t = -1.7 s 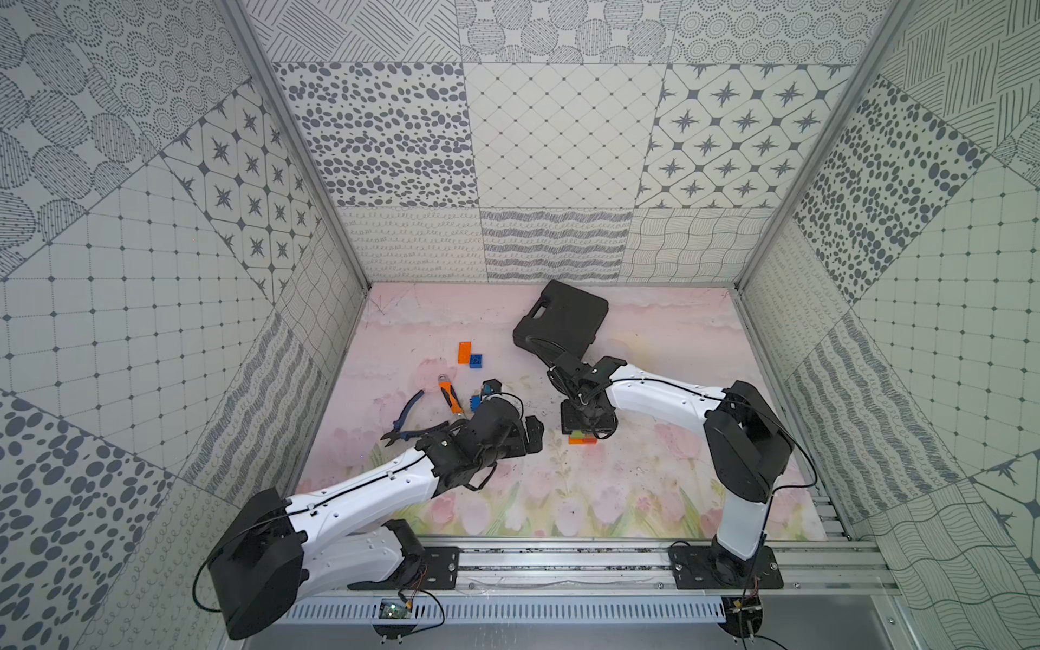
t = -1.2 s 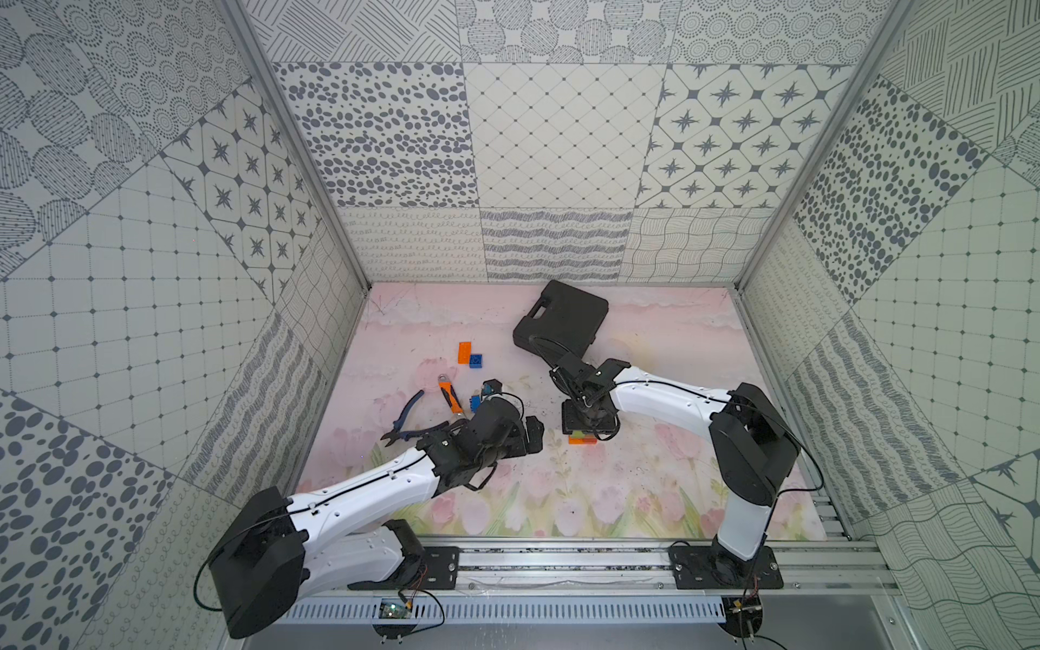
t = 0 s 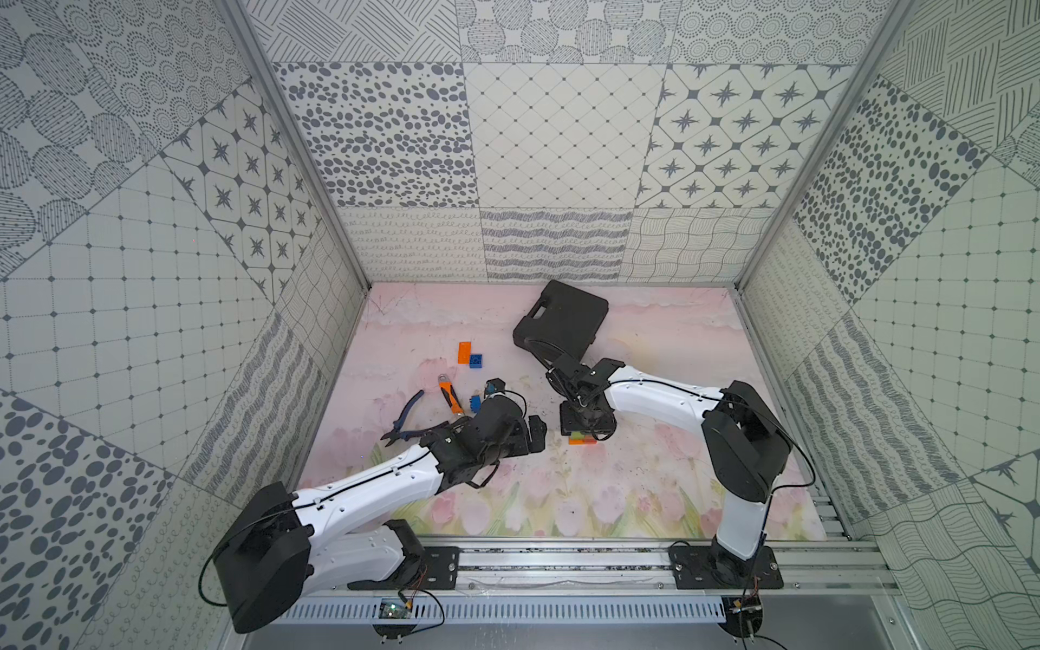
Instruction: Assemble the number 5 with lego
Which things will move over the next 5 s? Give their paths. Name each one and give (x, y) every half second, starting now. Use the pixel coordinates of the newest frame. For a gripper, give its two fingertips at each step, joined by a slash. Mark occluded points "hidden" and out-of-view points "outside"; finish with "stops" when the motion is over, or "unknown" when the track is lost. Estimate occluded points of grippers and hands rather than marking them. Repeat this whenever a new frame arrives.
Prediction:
green, red and orange lego stack: (582, 432) (583, 431) (584, 431) (585, 430) (583, 430) (582, 429) (580, 428) (570, 424) (552, 416) (543, 414) (541, 405)
robot's left gripper: (506, 433)/(545, 428) (506, 433)/(545, 427) (506, 433)/(545, 427) (508, 432)/(547, 428) (518, 442)/(556, 440) (519, 443)/(557, 441) (519, 443)/(557, 440) (515, 437)/(553, 434) (497, 430)/(536, 426) (482, 429)/(521, 422) (480, 432)/(519, 425)
robot's right gripper: (569, 431)/(596, 430) (568, 431)/(596, 430) (568, 436)/(603, 436) (577, 413)/(609, 406) (581, 436)/(601, 415) (579, 438)/(594, 419) (578, 431)/(586, 420) (566, 424)/(573, 415) (550, 418)/(556, 409) (541, 414)/(544, 406) (536, 407)/(540, 397)

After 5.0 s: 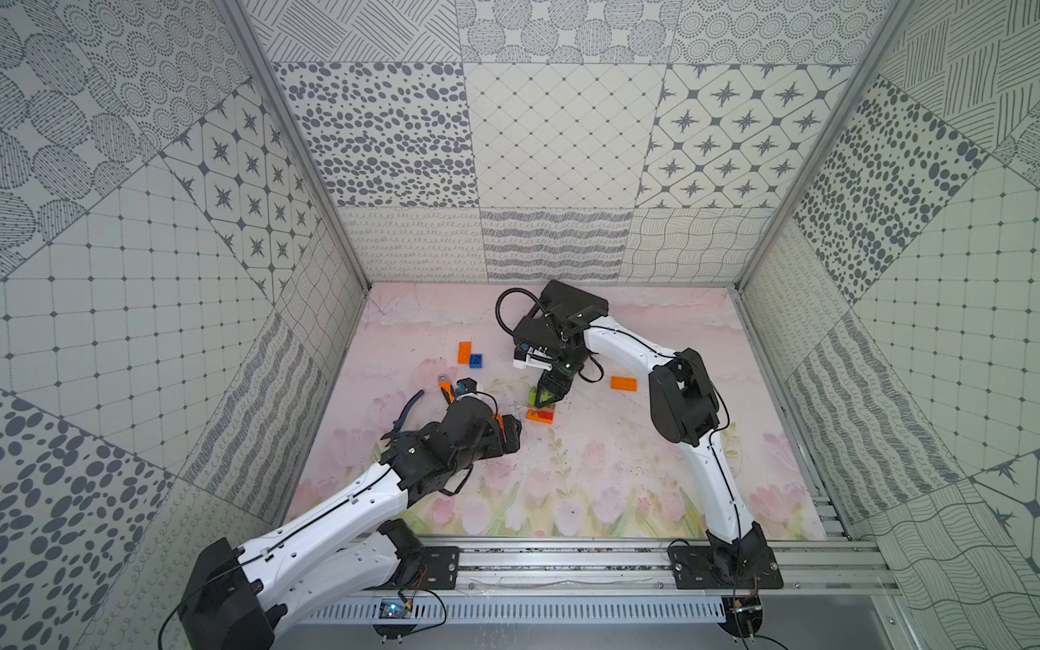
orange lego brick: (624, 383) (624, 383) (624, 383) hidden (624, 383) (624, 383) (629, 401) hidden hidden hidden (593, 457)
robot's left gripper: (480, 432)/(519, 425) (479, 432)/(519, 425) (489, 417)/(529, 410) (525, 404)/(565, 400) (542, 407)/(582, 407) (539, 411)/(579, 411) (530, 417)/(570, 417) (508, 432)/(548, 429) (498, 432)/(538, 427) (493, 429)/(534, 423) (486, 417)/(525, 407)
robot's right gripper: (536, 407)/(540, 397) (530, 390)/(538, 375) (579, 363)/(612, 347) (611, 386)/(647, 394) (606, 380)/(639, 386) (611, 383)/(636, 386) (613, 401)/(639, 403) (580, 452)/(607, 451) (579, 456)/(606, 456) (576, 455)/(608, 456) (571, 441)/(608, 444)

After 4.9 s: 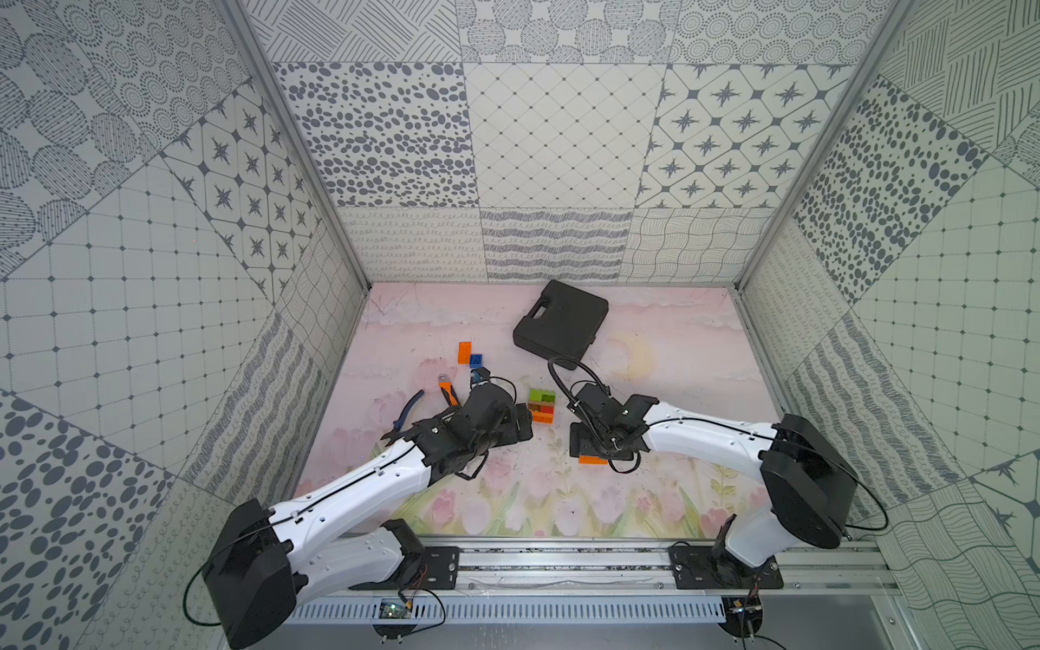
robot's left gripper: (490, 423)/(530, 415) (466, 399)/(493, 386) (460, 405)/(477, 397) (469, 402)/(481, 397) (469, 407)/(484, 401) (473, 408)/(487, 403) (468, 410)/(487, 404) (472, 413)/(484, 409) (498, 409)/(512, 406) (548, 443)/(562, 443) (574, 447)/(588, 448)
robot's right gripper: (573, 446)/(609, 449) (568, 440)/(605, 443) (567, 440)/(604, 443) (565, 439)/(603, 442) (566, 442)/(604, 445) (567, 443)/(605, 446) (569, 441)/(607, 445) (569, 442)/(608, 446) (592, 441)/(631, 452) (611, 443)/(650, 459) (615, 447)/(652, 464)

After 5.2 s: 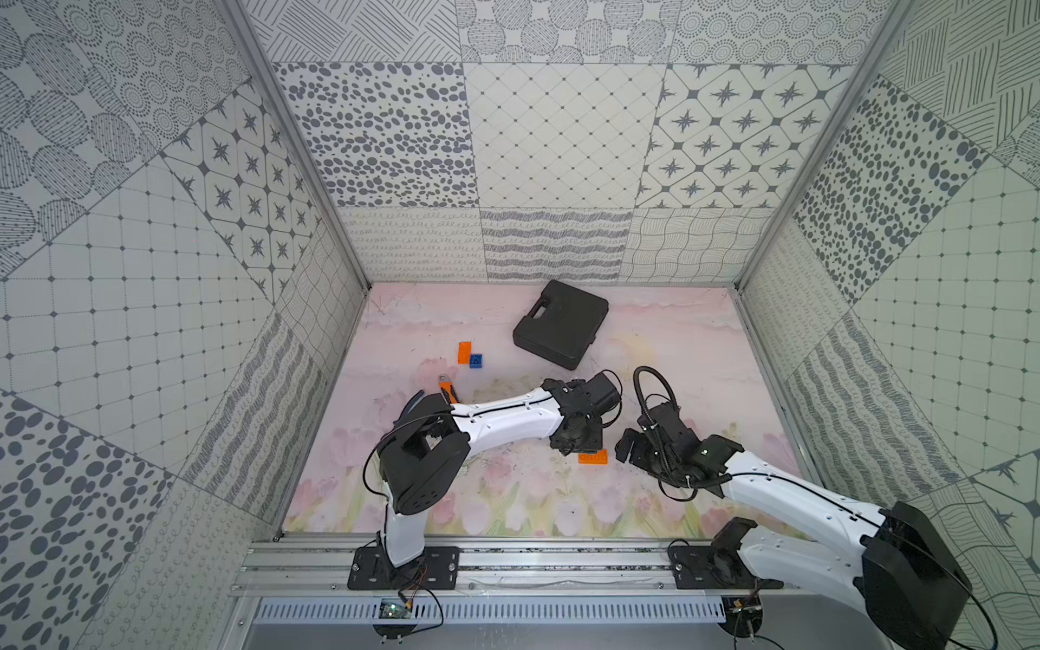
small blue lego brick: hidden hidden hidden (606, 434) (606, 434) (608, 436) (604, 448) (599, 455) stops
robot's left gripper: (578, 446)/(592, 447) (597, 437)/(611, 438) (603, 435)/(621, 436) (570, 427)/(592, 427) (506, 424)/(541, 422) (501, 422)/(536, 419) (501, 426)/(538, 423) (504, 428)/(541, 425) (506, 426)/(543, 424) (511, 421)/(548, 419) (515, 420)/(552, 418)
robot's right gripper: (617, 447)/(653, 465) (637, 443)/(670, 466) (643, 451)/(674, 472) (622, 432)/(649, 445) (600, 429)/(621, 436) (601, 432)/(614, 435) (598, 440)/(611, 442) (592, 454)/(605, 454) stops

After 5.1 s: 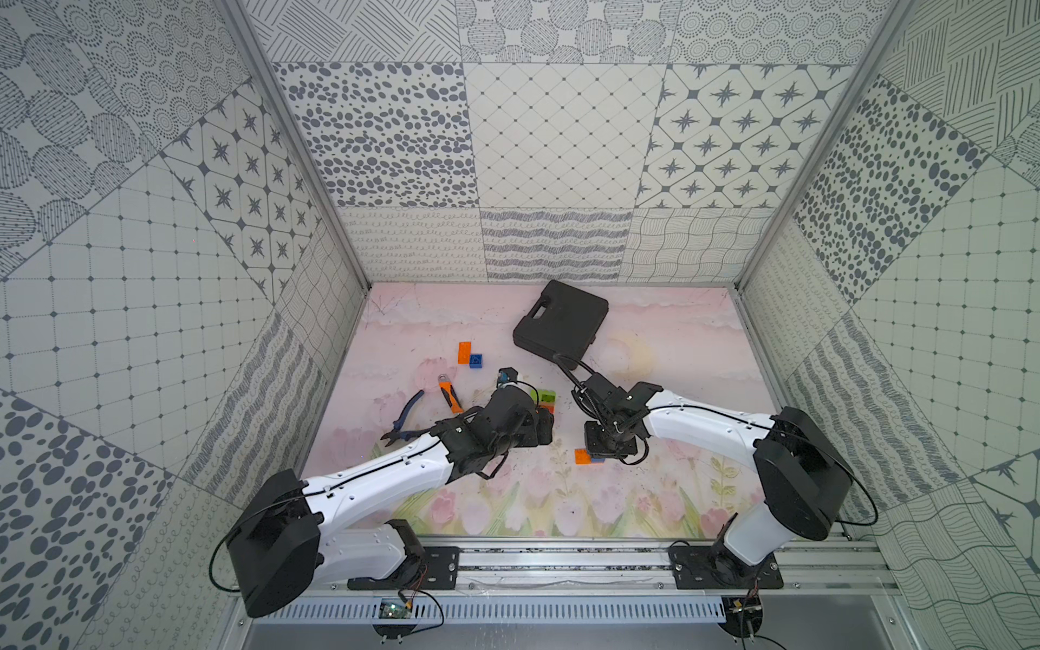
robot's left gripper: (515, 420)/(552, 419) (515, 421)/(552, 419) (518, 419)/(555, 417) (517, 420)/(554, 418) (517, 420)/(554, 419) (517, 421)/(554, 419) (514, 421)/(551, 420) (494, 421)/(526, 413) (471, 414)/(500, 400) (484, 430)/(509, 417) (490, 435)/(510, 425)
robot's right gripper: (592, 453)/(603, 454) (584, 454)/(596, 454) (581, 448)/(597, 449) (585, 451)/(605, 451) (585, 450)/(601, 450) (588, 454)/(601, 453) (587, 450)/(604, 450) (580, 435)/(608, 437) (576, 429)/(614, 434) (581, 434)/(618, 441) (579, 437)/(615, 444)

